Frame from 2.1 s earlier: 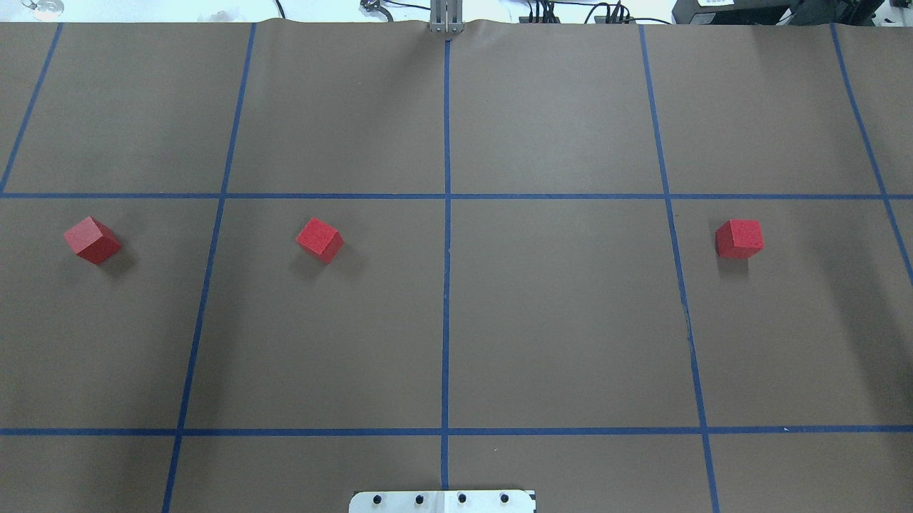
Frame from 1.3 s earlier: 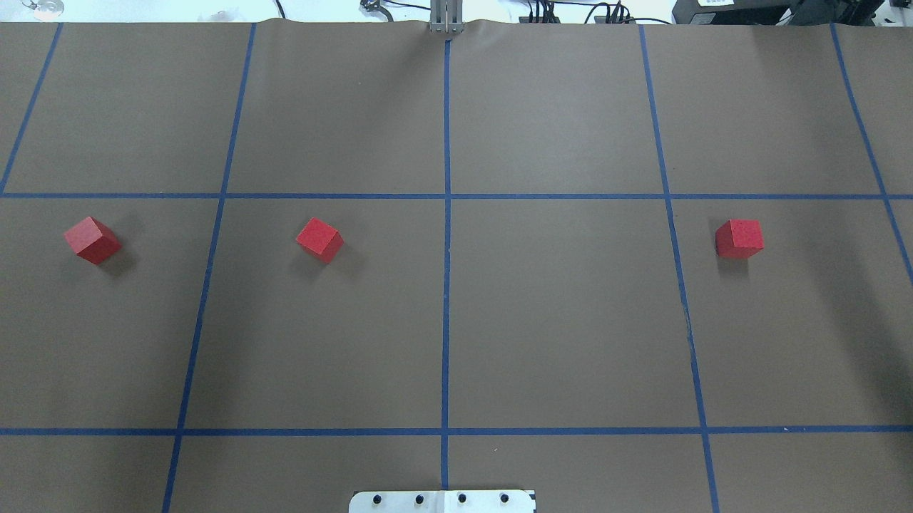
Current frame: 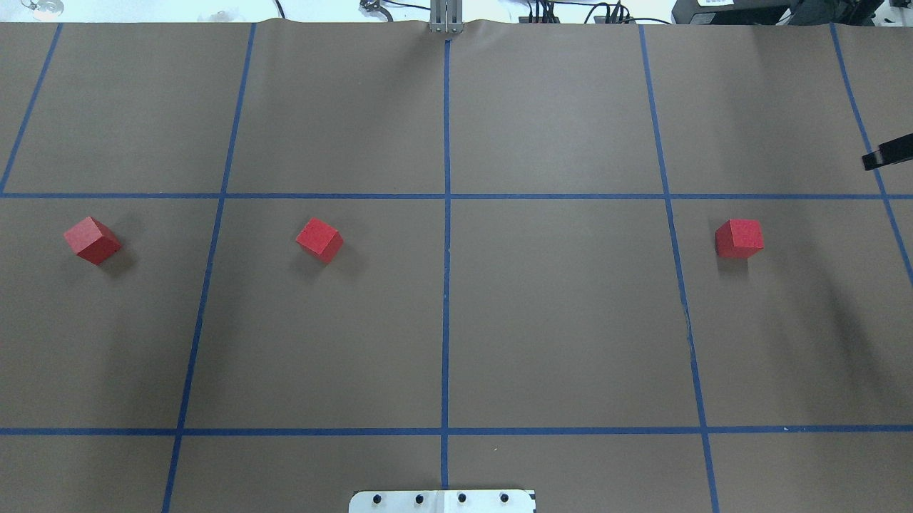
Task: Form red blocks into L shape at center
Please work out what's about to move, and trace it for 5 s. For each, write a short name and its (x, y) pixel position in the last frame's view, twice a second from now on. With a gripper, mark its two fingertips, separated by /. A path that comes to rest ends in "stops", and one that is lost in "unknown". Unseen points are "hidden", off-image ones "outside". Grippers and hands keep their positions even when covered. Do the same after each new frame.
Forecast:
red cube: (739, 238) (739, 238) (739, 238) (738, 239) (731, 236) (691, 224) (613, 223) (534, 254) (469, 277) (446, 295) (444, 298)
robot's right gripper: (853, 164)/(903, 154) (752, 201)/(805, 194) (720, 215)/(771, 209) (714, 223)/(763, 219) (717, 224)/(745, 222) (687, 203)/(716, 201) (588, 210)/(619, 209) (493, 247)/(526, 249) (442, 268)/(474, 270) (429, 282)/(460, 284) (429, 284)/(459, 286)

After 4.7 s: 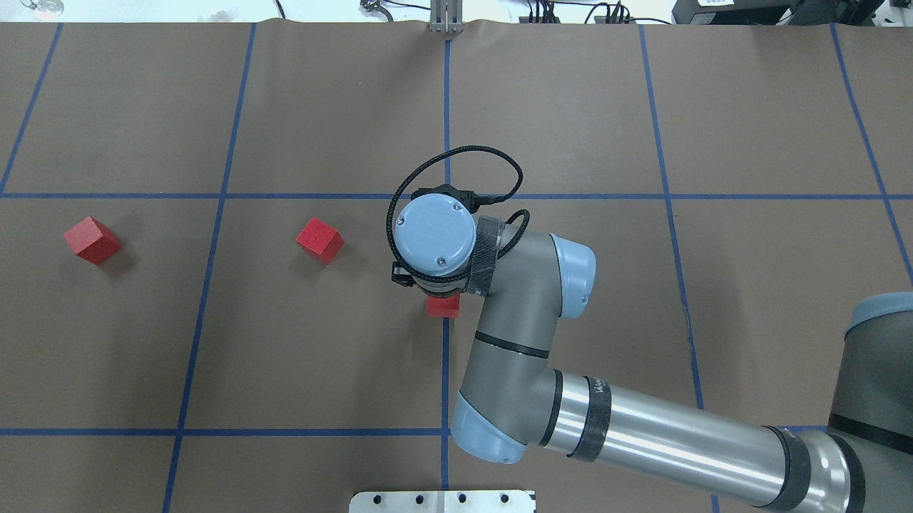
red cube: (320, 239) (320, 239) (320, 239) (320, 239) (320, 239) (320, 239) (320, 239) (320, 239) (320, 239) (318, 239) (348, 238)
robot's left gripper: outside outside outside outside (51, 113)/(94, 127) (184, 161)/(228, 177) (267, 189)/(313, 206) (296, 209)/(341, 228) (300, 214)/(342, 234) (308, 225)/(334, 237) (328, 226)/(356, 236)
robot's right gripper: (428, 283)/(459, 285) (429, 284)/(459, 286) (420, 281)/(467, 284) (466, 196)/(523, 199) (674, 94)/(733, 86) (855, 126)/(912, 113) (904, 168)/outside stops

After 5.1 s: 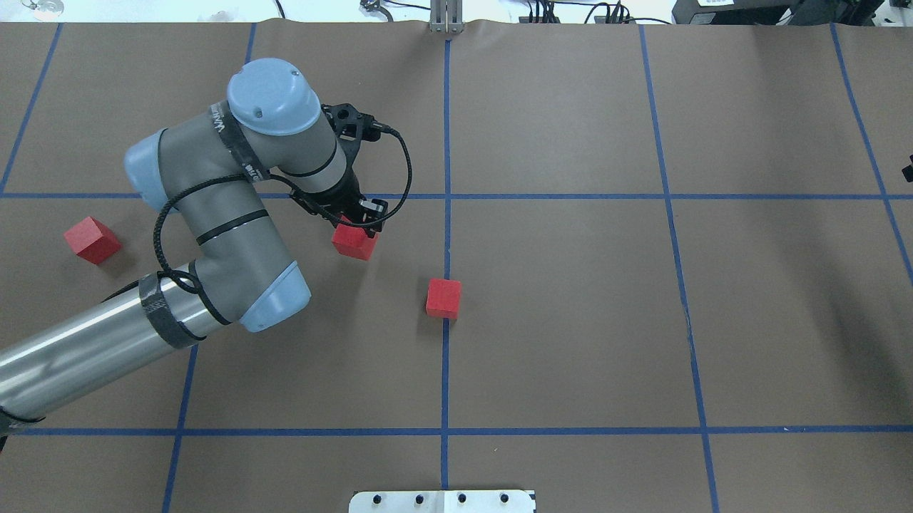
red cube: (355, 238) (417, 245) (444, 258) (448, 265) stops
robot's left gripper: (340, 224)/(369, 232) (413, 227)/(444, 231) (432, 247)/(463, 249) (437, 256)/(467, 258) stops

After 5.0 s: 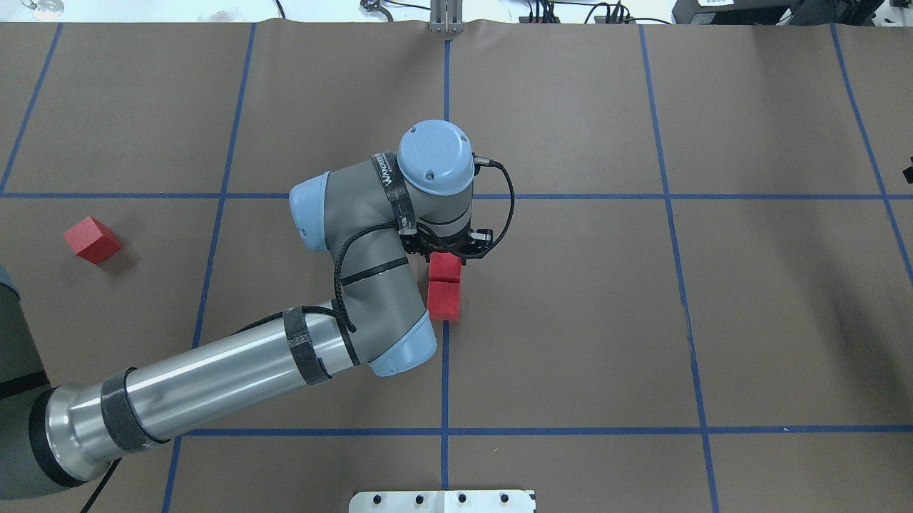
robot's left gripper: (432, 255)/(462, 258) (429, 257)/(459, 260) (427, 257)/(460, 260) (421, 249)/(474, 254) (382, 229)/(437, 237) (249, 227)/(303, 245) (114, 233)/(165, 255) (51, 225)/(87, 257) (60, 205)/(88, 241) stops

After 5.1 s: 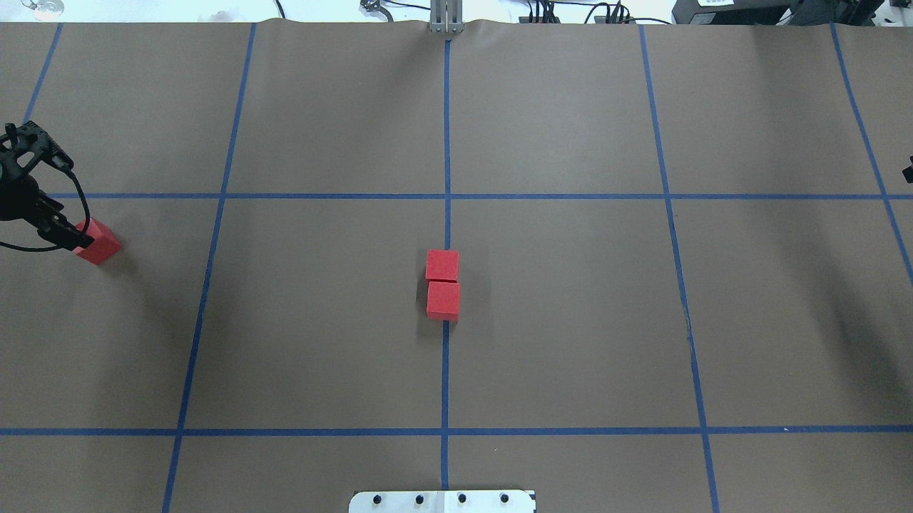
red cube: (93, 241) (93, 241) (98, 241) (120, 231) (152, 203) (185, 191) (201, 198) (265, 212) (344, 222) (373, 241) (396, 265)
robot's left gripper: (61, 211)/(90, 242) (71, 219)/(98, 247) (81, 227)/(101, 248) (107, 216)/(123, 235) (140, 189)/(154, 210) (178, 176)/(189, 199) (196, 182)/(201, 209) (276, 195)/(273, 224) (352, 206)/(349, 235) (382, 227)/(381, 256) (398, 248)/(397, 276)

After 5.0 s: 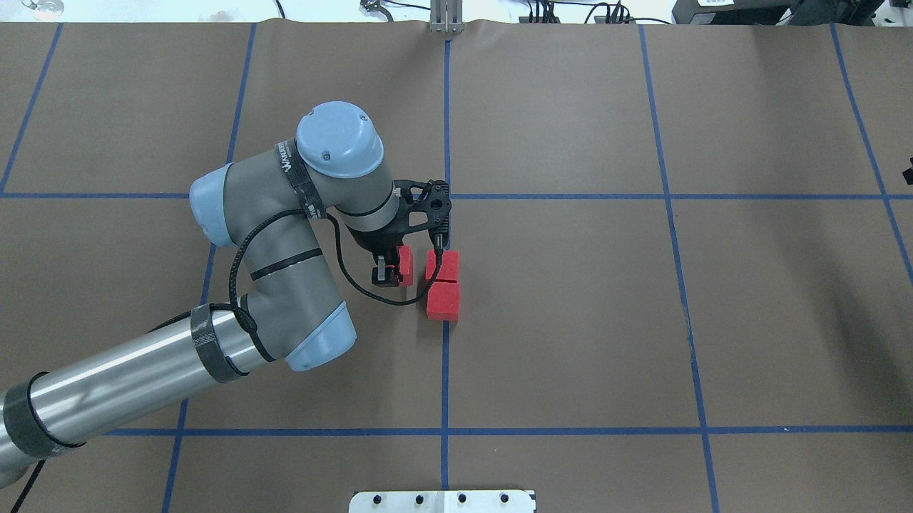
robot's left gripper: (398, 247)/(396, 275) (410, 252)/(409, 281) (414, 253)/(414, 281) (414, 253)/(413, 281) (412, 254)/(412, 282) (411, 253)/(411, 283) (413, 249)/(415, 283) (415, 232)/(417, 281) (369, 175)/(375, 226) (207, 110)/(223, 159) outside/(27, 151)
robot's right gripper: (909, 176)/outside (909, 176)/outside (909, 176)/outside (909, 176)/outside (909, 176)/outside (909, 177)/outside (909, 177)/outside (909, 176)/outside (910, 178)/outside outside outside

